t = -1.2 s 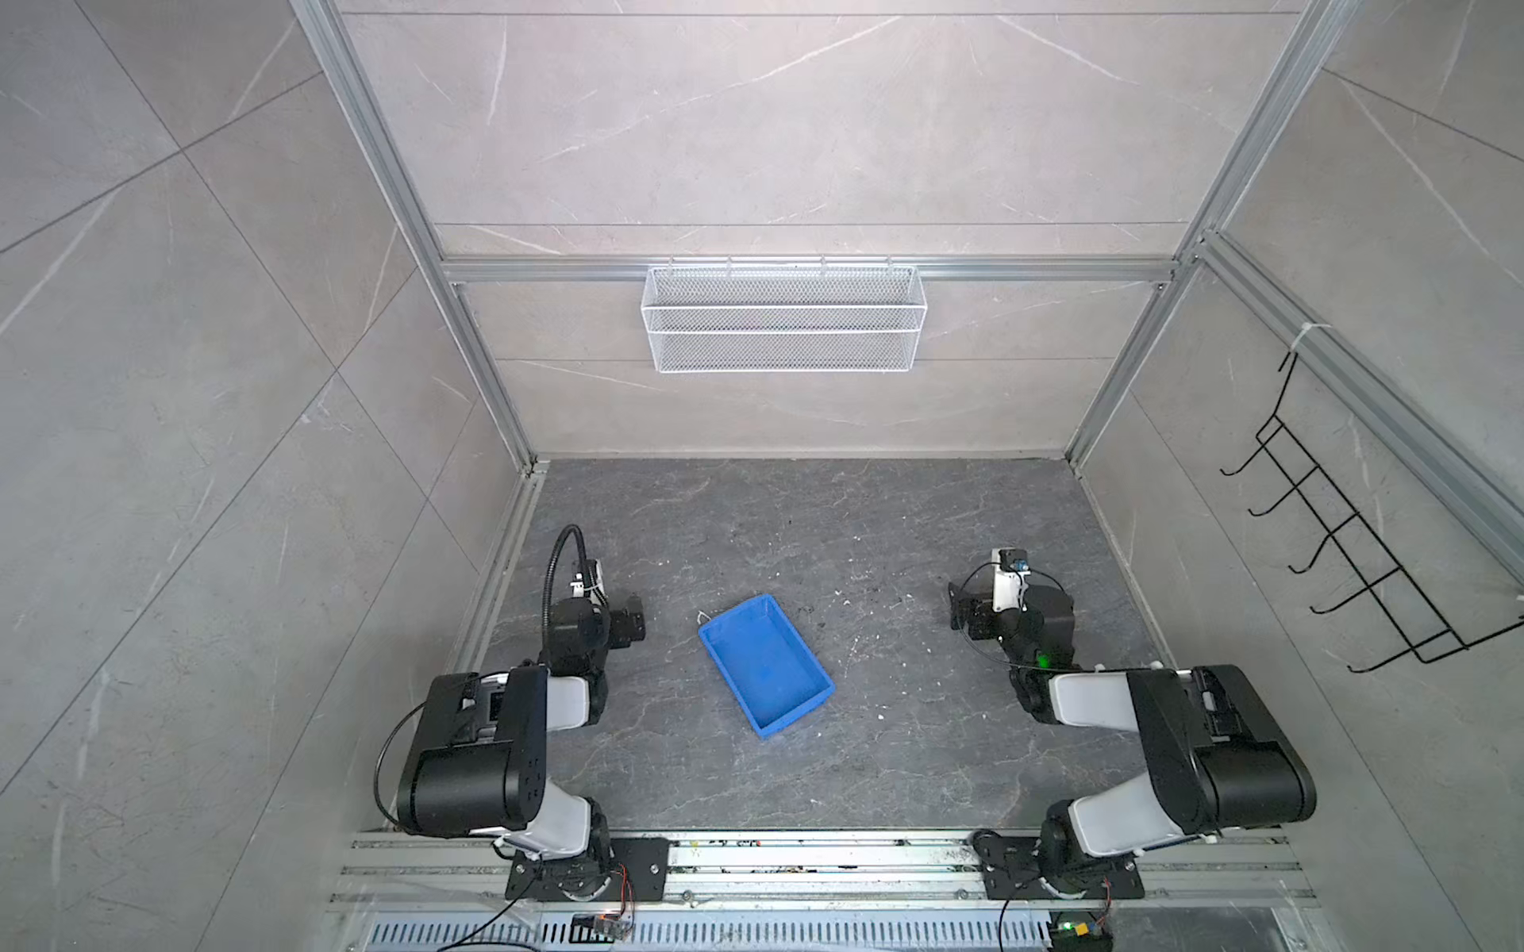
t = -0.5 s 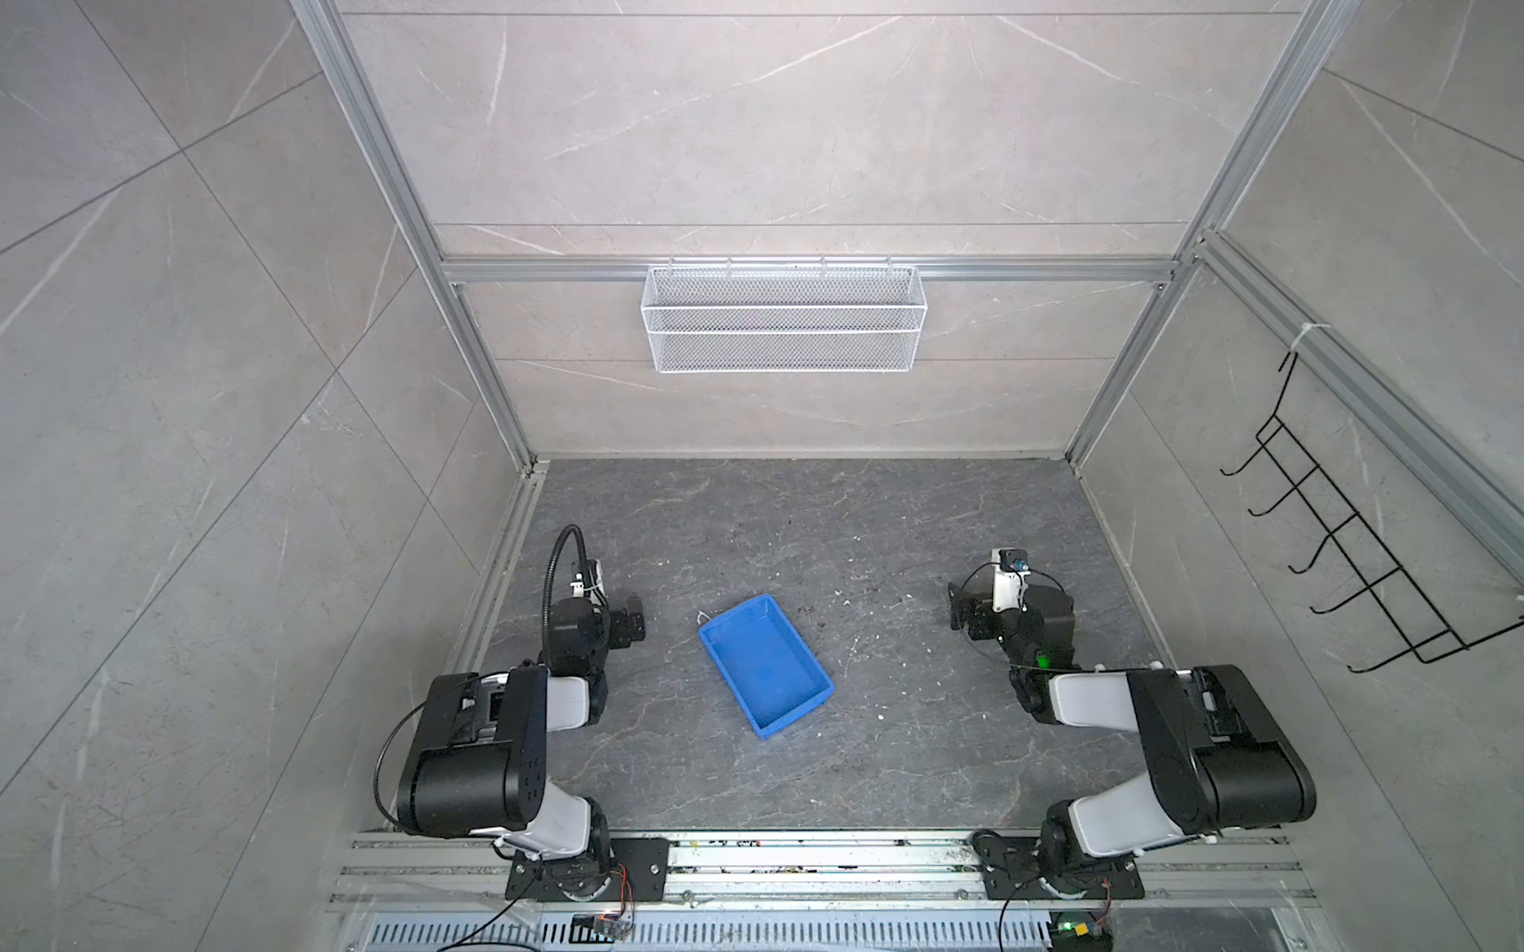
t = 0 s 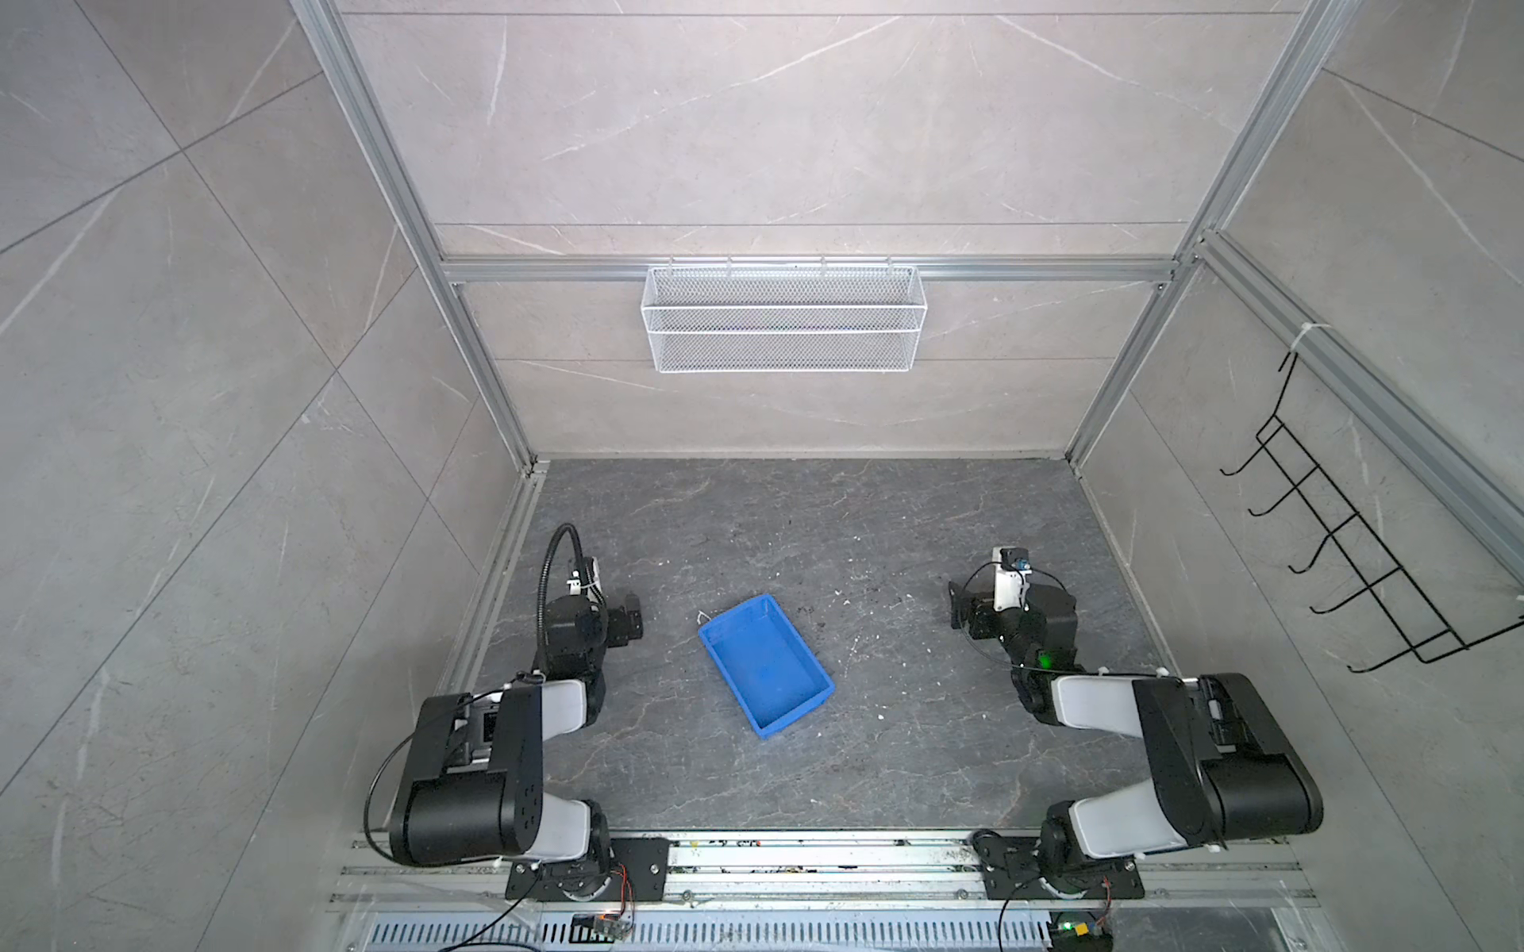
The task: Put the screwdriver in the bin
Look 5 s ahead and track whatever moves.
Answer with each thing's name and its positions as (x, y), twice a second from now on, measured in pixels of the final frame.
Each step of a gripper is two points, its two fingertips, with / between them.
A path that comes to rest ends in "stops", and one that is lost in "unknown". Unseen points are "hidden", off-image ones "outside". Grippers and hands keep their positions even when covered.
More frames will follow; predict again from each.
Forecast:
robot's left gripper: (573, 602)/(629, 596) (576, 577)/(635, 579) (641, 550)/(694, 574) (766, 551)/(800, 601) (826, 564)/(851, 621) (866, 577)/(885, 637) (886, 596)/(900, 659) (885, 598)/(899, 660) (884, 601)/(897, 664) (883, 602)/(896, 664) (867, 596)/(883, 658)
robot's right gripper: (951, 585)/(1003, 579) (958, 573)/(1013, 565) (956, 564)/(1010, 553) (978, 579)/(1036, 580) (987, 578)/(1045, 593) (1014, 597)/(1070, 626) (1017, 611)/(1069, 642) (1011, 624)/(1047, 646) (1021, 634)/(1035, 643) (1023, 635)/(1034, 642) (1028, 616)/(1039, 623)

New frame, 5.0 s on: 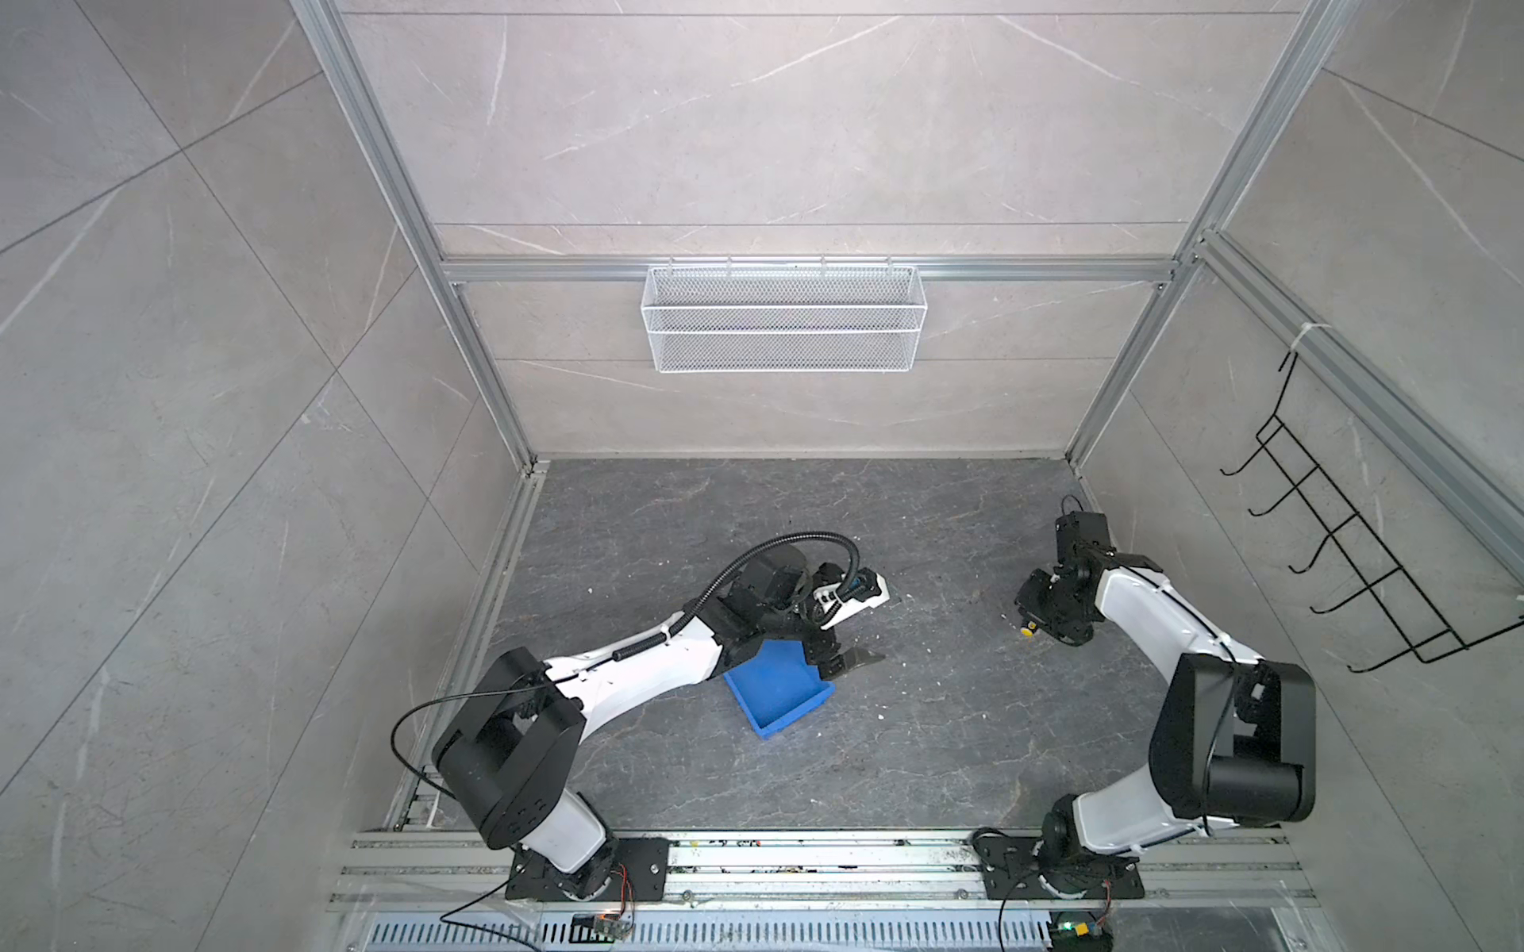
black and yellow screwdriver: (1038, 607) (1003, 593) (976, 578) hidden (799, 642) (783, 660) stops
robot's left gripper: (865, 593)/(881, 656) (822, 586)/(842, 649) (778, 604)/(802, 667) (747, 620)/(775, 683) (717, 636)/(749, 701) (707, 645)/(740, 709) (703, 650)/(736, 714) (701, 651)/(735, 715) (698, 647)/(733, 709) (692, 608)/(738, 657) (609, 571)/(667, 581)
robot's right gripper: (1027, 614)/(1038, 621) (991, 599)/(1003, 604) (942, 572)/(954, 574) (851, 605)/(863, 603) (791, 657)/(802, 653) (780, 678)/(791, 674) (783, 680)/(793, 675) (779, 681)/(795, 674) (767, 671)/(803, 653) (794, 618)/(848, 599) (904, 579)/(963, 569)

